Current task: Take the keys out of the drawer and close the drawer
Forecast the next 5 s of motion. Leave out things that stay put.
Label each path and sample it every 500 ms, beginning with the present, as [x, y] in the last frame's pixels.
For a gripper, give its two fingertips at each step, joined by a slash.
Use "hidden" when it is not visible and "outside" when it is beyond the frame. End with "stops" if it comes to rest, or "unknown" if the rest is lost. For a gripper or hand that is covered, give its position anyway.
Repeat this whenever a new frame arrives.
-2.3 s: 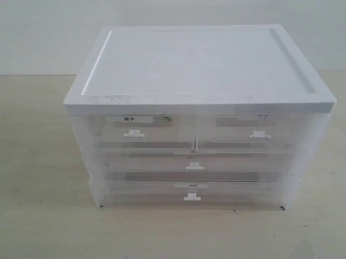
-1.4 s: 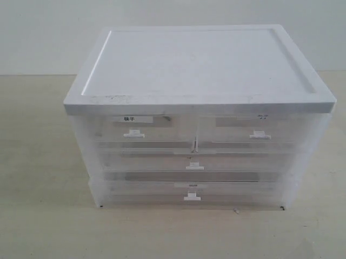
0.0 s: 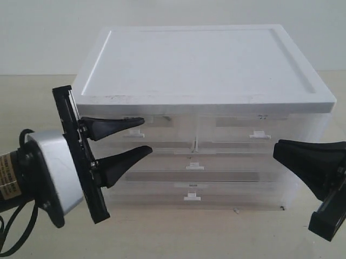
small clear plastic drawer: [137, 120] [133, 113] [133, 113] [122, 133] stops
robot's left gripper: [142, 120]/[149, 147] [134, 121]/[138, 142] [139, 129]/[140, 133] [124, 156]/[124, 160] [137, 131]/[144, 164] [154, 44]/[168, 69] outside [96, 49]/[100, 62] [123, 119]/[118, 149] [130, 122]/[123, 153] [134, 140]/[129, 160]

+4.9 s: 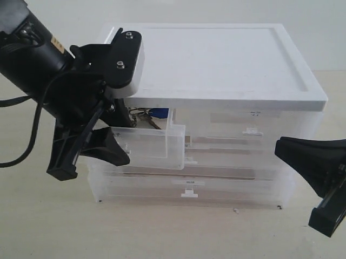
bunch of keys with blue fob: [135, 117] [134, 118] [141, 134] [147, 149] [154, 165] [151, 166] [147, 167] [143, 171] [142, 177] [142, 178] [137, 182]
small clear plastic drawer: [124, 132] [121, 137] [122, 153] [124, 170] [125, 187] [124, 186] [123, 185] [121, 186] stops
plastic drawer cabinet with white top: [194, 113] [192, 114] [194, 118] [196, 122] [198, 127] [196, 126] [195, 125] stops
wide clear plastic drawer: [190, 186] [189, 187] [192, 195] [196, 202] [200, 209] [198, 207] [197, 205] stops
robot's left gripper: [134, 134]/[128, 162] [128, 148]/[125, 160] [129, 180]/[124, 194] [135, 217]/[129, 234] [137, 215]/[131, 238] [143, 172]/[132, 239] [123, 156]/[138, 202] [132, 164]/[149, 203] [128, 166]/[128, 170] [123, 155]/[127, 172] [121, 156]/[144, 202]
robot's right gripper: [276, 144]/[276, 144] [276, 144]/[276, 144] [282, 137]/[282, 137] [288, 130]/[288, 130] [290, 128]/[290, 128] [290, 129]/[290, 129] [290, 129]/[290, 129] [289, 130]/[289, 130] [289, 131]/[289, 131] stops

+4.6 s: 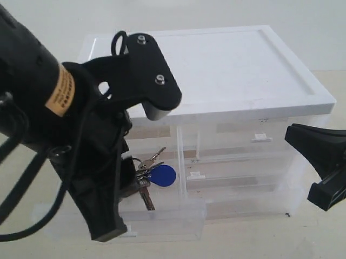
bunch of keys with blue fob: [142, 178] [136, 183] [132, 161] [127, 138] [203, 152] [230, 140] [214, 133] [209, 150] [216, 222] [221, 256] [221, 256]
small clear plastic drawer: [120, 187] [120, 189] [119, 189] [119, 189] [118, 189] [118, 189] [118, 189] [118, 189] [118, 189] [120, 183] [122, 172]
robot's left gripper: [123, 154]/[133, 191] [126, 160]/[149, 204] [142, 173]/[144, 177] [118, 124]/[120, 128] [197, 120]/[199, 126] [229, 126]/[231, 131] [207, 110]/[208, 114] [207, 119]/[209, 123] [203, 110]/[214, 132] [205, 124]/[207, 128] outside
robot's right gripper: [289, 131]/[289, 131] [287, 132]/[287, 132] [287, 133]/[287, 133] [287, 133]/[287, 133] [287, 133]/[287, 133] [287, 133]/[287, 133] [287, 133]/[287, 133] [286, 134]/[286, 134] [285, 135]/[285, 135] [278, 143]/[278, 143] [278, 143]/[278, 143]

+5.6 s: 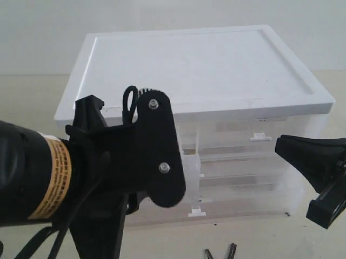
small clear plastic drawer: [124, 159] [130, 139] [130, 129] [127, 124] [124, 118] [122, 114] [122, 114] [122, 114] [123, 110] stops
plastic drawer cabinet with white top: [194, 124] [194, 124] [191, 123] [187, 120] [183, 117] [181, 115] [181, 115] [181, 115] [181, 109] stops
wide clear plastic drawer: [196, 204] [196, 204] [193, 203] [189, 200] [184, 196] [182, 193] [182, 193] [181, 190] [179, 176] stops
robot's left gripper: [141, 185]/[141, 189] [120, 138]/[121, 142] [160, 214]/[160, 218] [163, 241]/[163, 245] [151, 205]/[152, 208] [158, 211]/[158, 215] [155, 195]/[155, 197] [148, 193]/[148, 195] [159, 175]/[160, 177] [196, 173]/[197, 176] outside

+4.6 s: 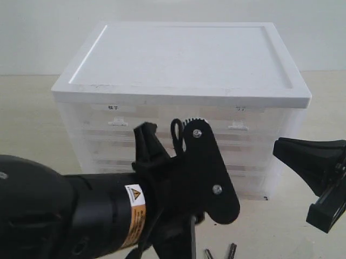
bunch of keys with blue fob: [221, 256] [221, 256] [221, 256] [212, 248] [183, 220] stops
robot's left gripper: [206, 195]/[207, 198] outside outside outside [197, 221]/[198, 224] [242, 184]/[244, 187] [139, 125]/[140, 130] outside [0, 134]/[0, 141] [0, 134]/[0, 141] [14, 144]/[15, 148]
robot's right gripper: [275, 145]/[275, 145] [275, 145]/[275, 145] [275, 144]/[275, 144] [274, 144]/[274, 144] [274, 144]/[274, 144] [273, 144]/[273, 144] [273, 143]/[273, 143] outside outside stops

